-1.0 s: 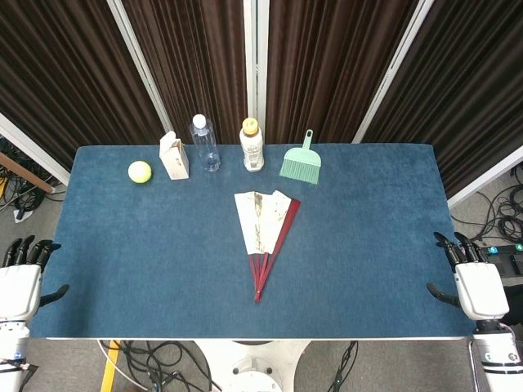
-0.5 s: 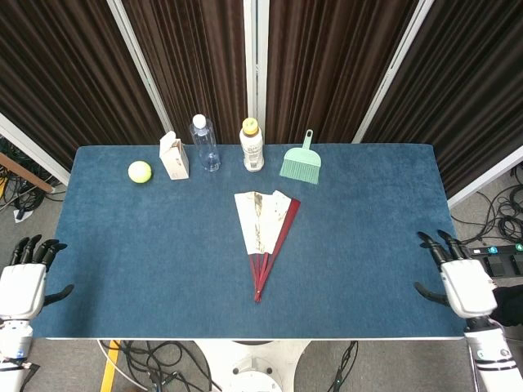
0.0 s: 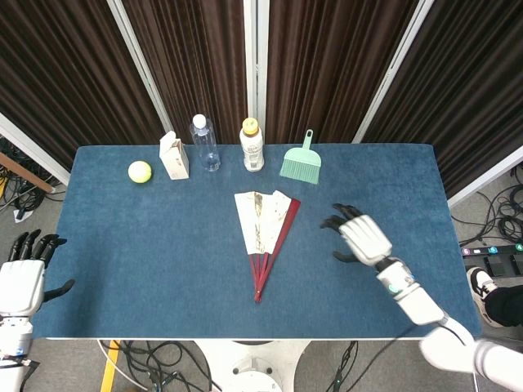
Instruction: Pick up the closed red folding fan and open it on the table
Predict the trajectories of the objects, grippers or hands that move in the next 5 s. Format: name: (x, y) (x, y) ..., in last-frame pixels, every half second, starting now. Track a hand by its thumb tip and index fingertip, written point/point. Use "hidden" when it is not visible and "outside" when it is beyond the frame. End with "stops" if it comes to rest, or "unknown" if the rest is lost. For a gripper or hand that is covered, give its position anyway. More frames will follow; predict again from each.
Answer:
red folding fan: (265, 230) (265, 230) (265, 230) (261, 225) (267, 220) (247, 218) (208, 223) (195, 230) (198, 227) (208, 220) (225, 215)
left robot hand: (74, 281)/(66, 240) (71, 282)/(63, 240) (74, 281)/(65, 240) (81, 274)/(73, 233) (117, 254)/(111, 213) (170, 238)/(165, 200) (200, 235)/(198, 203) (198, 234)/(202, 204) (204, 232)/(203, 212) (189, 231)/(184, 215) (159, 232)/(155, 221)
right robot hand: (333, 253)/(320, 226) (288, 246)/(277, 229) (281, 247)/(272, 233) (274, 241)/(265, 231) (272, 229)/(260, 220) (257, 221)/(248, 212) (232, 219)/(222, 210) (218, 226)/(211, 218) (220, 224)/(214, 216) (234, 222)/(227, 214) (262, 228)/(250, 217)

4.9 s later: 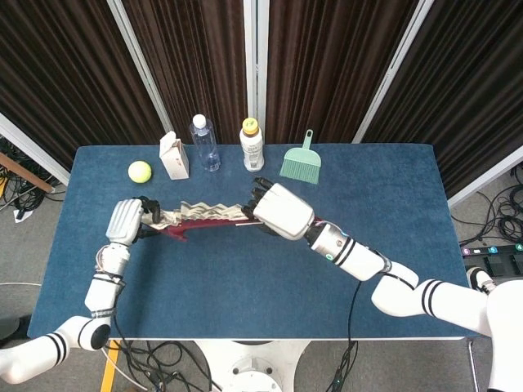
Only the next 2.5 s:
red folding fan: (222, 216) (235, 212) (244, 217) (247, 221) (249, 225) (251, 226)
left robot hand: (159, 232)/(156, 221) (157, 231)/(152, 219) (166, 235)/(166, 206) (173, 240)/(177, 194) (167, 250)/(170, 196) (113, 256)/(104, 207)
right robot hand: (260, 226)/(247, 216) (270, 234)/(265, 224) (284, 238)/(272, 220) (299, 248)/(279, 220) (332, 258)/(308, 215) (390, 264)/(384, 214)

